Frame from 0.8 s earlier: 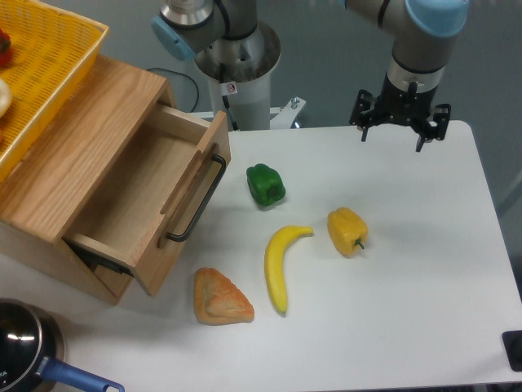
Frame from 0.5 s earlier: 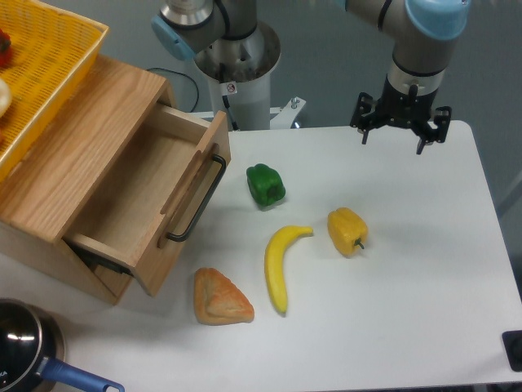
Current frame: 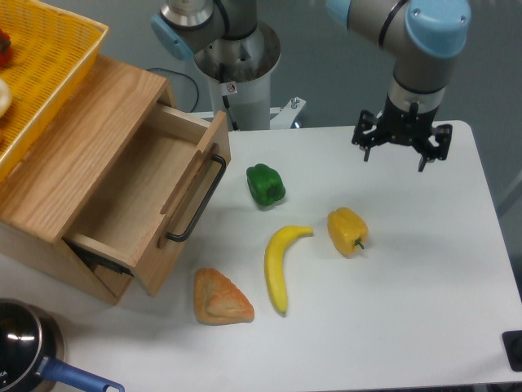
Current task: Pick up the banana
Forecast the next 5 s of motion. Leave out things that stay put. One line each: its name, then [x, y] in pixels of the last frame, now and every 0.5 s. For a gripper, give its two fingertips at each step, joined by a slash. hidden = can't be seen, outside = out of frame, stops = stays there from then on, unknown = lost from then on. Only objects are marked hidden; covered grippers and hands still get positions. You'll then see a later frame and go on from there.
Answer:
yellow banana: [280, 263] [280, 263] [280, 263] [280, 263] [280, 263] [280, 263] [280, 263] [280, 263] [278, 264] [284, 262] [311, 258]
gripper: [420, 165]/[370, 156] [411, 193]/[362, 184] [391, 211]/[345, 203] [366, 234]/[322, 224] [337, 252]/[296, 239] [312, 259]/[273, 244] [299, 263]/[261, 248] [290, 265]/[254, 251] [282, 263]/[261, 256] [278, 262]/[269, 259] [306, 255]/[299, 253]

